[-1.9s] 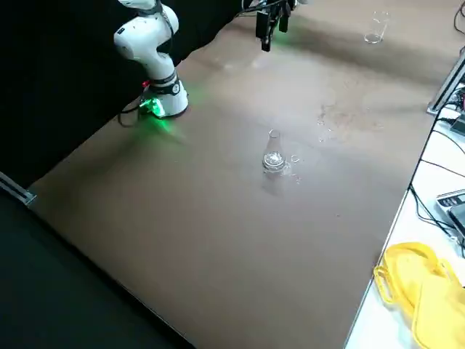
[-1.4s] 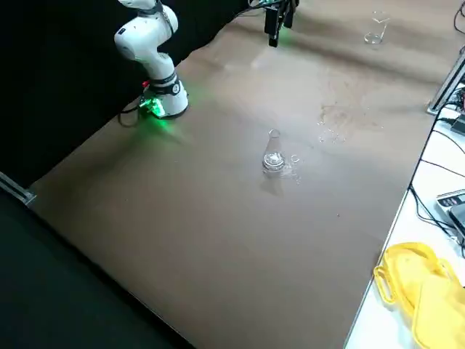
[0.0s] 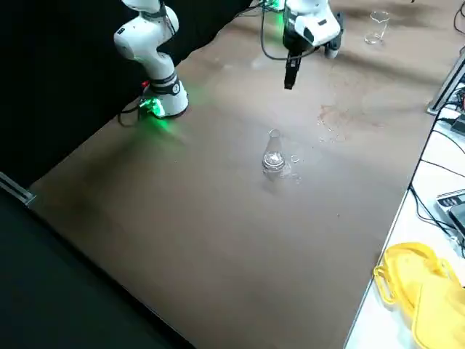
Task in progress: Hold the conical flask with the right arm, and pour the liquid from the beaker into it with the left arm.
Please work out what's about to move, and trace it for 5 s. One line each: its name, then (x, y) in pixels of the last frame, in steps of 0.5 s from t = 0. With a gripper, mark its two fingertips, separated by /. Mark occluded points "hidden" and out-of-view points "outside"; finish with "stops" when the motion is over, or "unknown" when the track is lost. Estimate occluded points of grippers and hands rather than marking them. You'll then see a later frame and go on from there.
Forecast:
left gripper: (288, 88)/(296, 67) (287, 102)/(290, 81) (286, 116)/(283, 95) (281, 130)/(271, 110) (277, 137)/(262, 119) (276, 137)/(257, 123) (277, 134)/(255, 124) (279, 132)/(258, 123) (283, 131)/(262, 121) (283, 131)/(265, 123) (283, 133)/(267, 126)
right gripper: (398, 0)/(413, 1) (390, 8)/(406, 12) (382, 15)/(399, 22) (377, 20)/(395, 28) (373, 23)/(392, 31) (369, 26)/(387, 34) (365, 27)/(384, 35) (363, 29)/(383, 36) (362, 31)/(382, 38) stops

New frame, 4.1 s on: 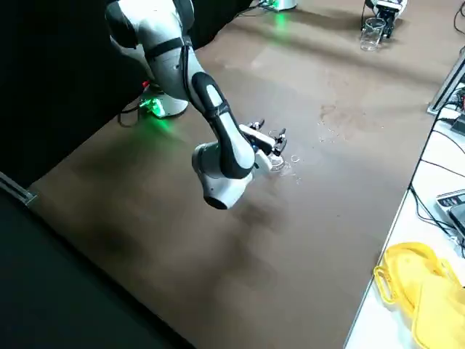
glass beaker: (372, 34) (372, 35) (371, 35) (373, 34) (383, 25) (387, 19) (386, 15) (385, 13) (383, 14) stops
left gripper: (284, 130)/(263, 121) (283, 132)/(265, 124) (283, 133)/(268, 127) (283, 135)/(270, 130) (286, 139)/(275, 133) (285, 141)/(276, 134) (282, 141)/(274, 135) (280, 140)/(273, 135) (280, 139)/(272, 135) stops
right gripper: (362, 31)/(382, 39) (361, 33)/(381, 40) (361, 34)/(380, 41) (362, 34)/(381, 40) (372, 25)/(392, 31) (375, 18)/(396, 25) (375, 13)/(396, 21) (374, 11)/(395, 20) (372, 12)/(393, 21) stops

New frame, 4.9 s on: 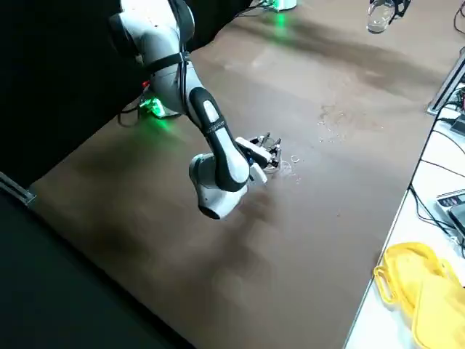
glass conical flask: (271, 156) (271, 156) (272, 155) (275, 151) (279, 146) (289, 136) (305, 120) (315, 108) (325, 97) (331, 88) (329, 83)
glass beaker: (380, 16) (382, 15) (383, 15) (382, 14) (382, 14) (379, 15) (372, 16) (364, 20) (356, 24) (350, 28) (348, 33)
left gripper: (280, 140)/(269, 135) (280, 140)/(269, 135) (280, 140)/(269, 134) (284, 134)/(273, 129) (288, 129)/(277, 123) (298, 117)/(287, 112) (314, 100)/(304, 95) (325, 88)/(315, 84) (335, 77)/(326, 73) (341, 68)/(332, 65) (340, 64)/(331, 61)
right gripper: (369, 13)/(390, 23) (371, 13)/(392, 22) (372, 12)/(393, 22) (371, 12)/(392, 21) (370, 12)/(391, 21) (367, 12)/(388, 21) (361, 14)/(382, 24) (353, 18)/(374, 27) (345, 21)/(366, 29) (339, 24)/(361, 33) (338, 28)/(359, 37)

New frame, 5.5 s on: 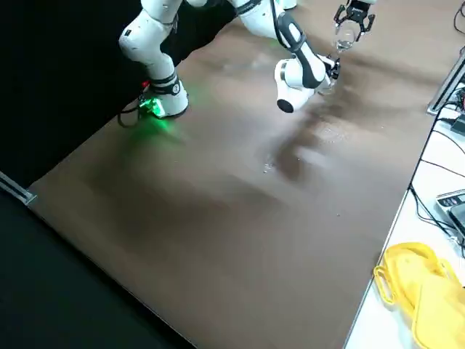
glass beaker: (345, 38) (343, 40) (340, 42) (339, 41) (339, 41) (338, 35) (337, 33) stops
right gripper: (336, 32)/(357, 41) (335, 33)/(355, 42) (333, 35)/(353, 43) (332, 34)/(352, 42) (331, 33)/(352, 41) (331, 28)/(351, 36) (330, 26)/(350, 34) stops

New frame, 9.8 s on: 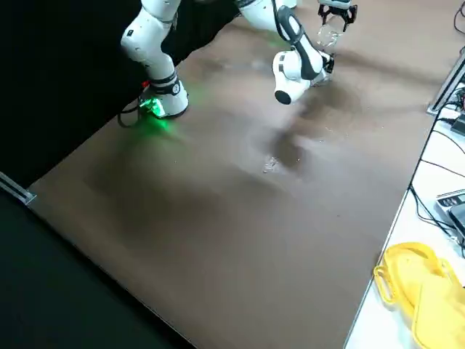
glass conical flask: (322, 70) (322, 71) (322, 72) (324, 76) (325, 81) (327, 85) (323, 99) (305, 132) (291, 145) (276, 159) (275, 160)
glass beaker: (330, 33) (334, 26) (340, 20) (358, 16) (376, 12) (381, 18) (375, 29) stops
left gripper: (333, 55)/(324, 51) (332, 55)/(324, 51) (332, 56)/(324, 52) (334, 60)/(325, 56) (336, 63)/(327, 59) (337, 68)/(329, 63) (334, 80)/(325, 75) (317, 110)/(306, 106) (302, 126)/(292, 120) (287, 142)/(278, 135) (285, 148)/(271, 137)
right gripper: (323, 25)/(344, 32) (325, 20)/(346, 28) (330, 14)/(351, 25) (348, 12)/(368, 21) (366, 9)/(385, 17) (372, 14)/(390, 21) (366, 24)/(385, 31) (365, 25)/(385, 33) (376, 13)/(395, 20) (386, 1)/(404, 7) outside

